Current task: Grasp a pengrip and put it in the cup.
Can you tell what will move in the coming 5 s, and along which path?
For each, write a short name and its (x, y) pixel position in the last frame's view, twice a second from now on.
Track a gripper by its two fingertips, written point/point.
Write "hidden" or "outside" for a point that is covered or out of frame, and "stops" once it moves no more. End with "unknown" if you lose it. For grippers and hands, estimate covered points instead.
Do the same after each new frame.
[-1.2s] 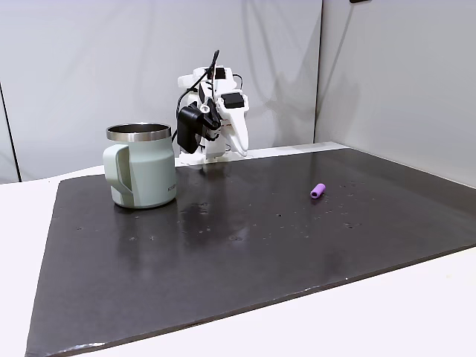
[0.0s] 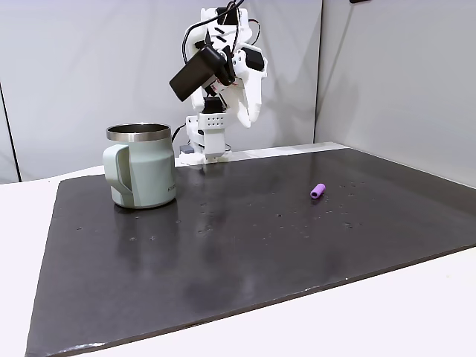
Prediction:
purple pen grip: (318, 191) (318, 191) (318, 191) (318, 191) (318, 191) (318, 191) (318, 191) (319, 191) (320, 185) (288, 148) (257, 111)
white robot gripper: (248, 126)/(254, 121) (260, 144)/(266, 140) (272, 161)/(279, 158) (283, 173)/(295, 173) (292, 178)/(315, 180) (302, 183)/(334, 187) (310, 184)/(343, 190) (310, 188)/(339, 194) (315, 183)/(331, 187) (285, 148)/(300, 149) (256, 112)/(269, 111)

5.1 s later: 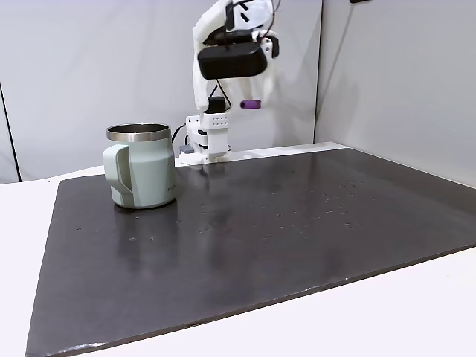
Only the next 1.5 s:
purple pen grip: (251, 104) (184, 93) (130, 83) hidden
white robot gripper: (250, 105)/(263, 103) (188, 99)/(197, 96) (139, 95)/(147, 90) (139, 97)/(156, 89)

